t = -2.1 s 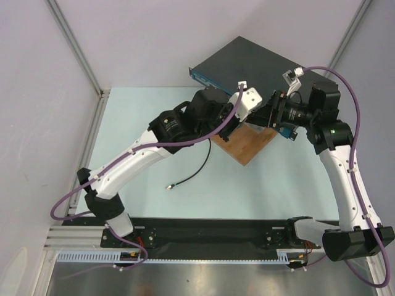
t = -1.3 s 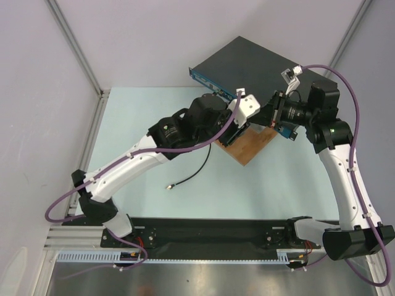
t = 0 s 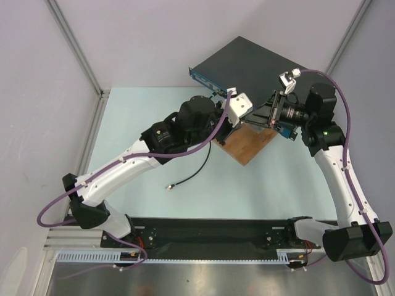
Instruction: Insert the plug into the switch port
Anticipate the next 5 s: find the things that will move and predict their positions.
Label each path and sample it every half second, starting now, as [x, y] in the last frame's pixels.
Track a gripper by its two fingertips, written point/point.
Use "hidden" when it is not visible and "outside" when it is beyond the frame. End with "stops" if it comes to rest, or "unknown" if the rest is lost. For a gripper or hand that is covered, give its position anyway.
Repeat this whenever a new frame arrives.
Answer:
small silver plug module: hidden [241, 133] [237, 125] [241, 118] [243, 114] [243, 111] stops
robot's left gripper: [240, 124]/[240, 124] [236, 133]/[236, 133] [230, 134]/[230, 134] [236, 124]/[236, 124] [237, 123]/[237, 123] [237, 120]/[237, 120] [237, 118]/[237, 118] stops
robot's right gripper: [242, 118]/[242, 118] [255, 108]/[261, 114] [299, 106]/[313, 114] [300, 118]/[310, 130] [293, 116]/[299, 126] [291, 117]/[295, 125] stops

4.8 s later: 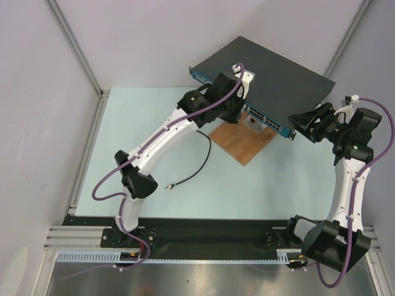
robot's left gripper: [238, 115]/[238, 115] [241, 112]/[241, 112] [242, 112]/[242, 112] [242, 107]/[246, 110] [230, 102]/[237, 106] [235, 115]/[235, 115] [239, 113]/[239, 113] [243, 110]/[243, 110] [244, 109]/[244, 109] [245, 110]/[245, 110] [243, 113]/[243, 113]

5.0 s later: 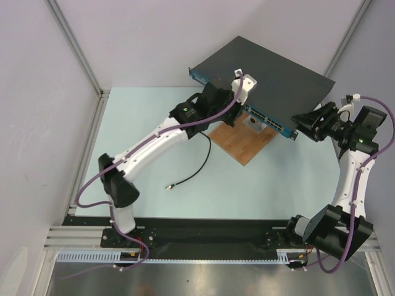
robot's left gripper: [241, 113]/[241, 113] [213, 116]/[214, 117] [194, 111]/[197, 113] [244, 114]/[244, 114] [245, 111]/[245, 111] [245, 110]/[245, 110] [245, 109]/[245, 109] [245, 112]/[245, 112] [228, 111]/[229, 112] [184, 106]/[204, 117] [152, 125]/[173, 129]
robot's right gripper: [293, 117]/[296, 125] [296, 117]/[298, 125] [305, 111]/[310, 120] [301, 114]/[303, 120] [301, 114]/[303, 120] [301, 114]/[303, 120] [301, 114]/[303, 120] [300, 113]/[302, 120] [302, 113]/[304, 120] [311, 109]/[316, 121] [289, 105]/[305, 107]

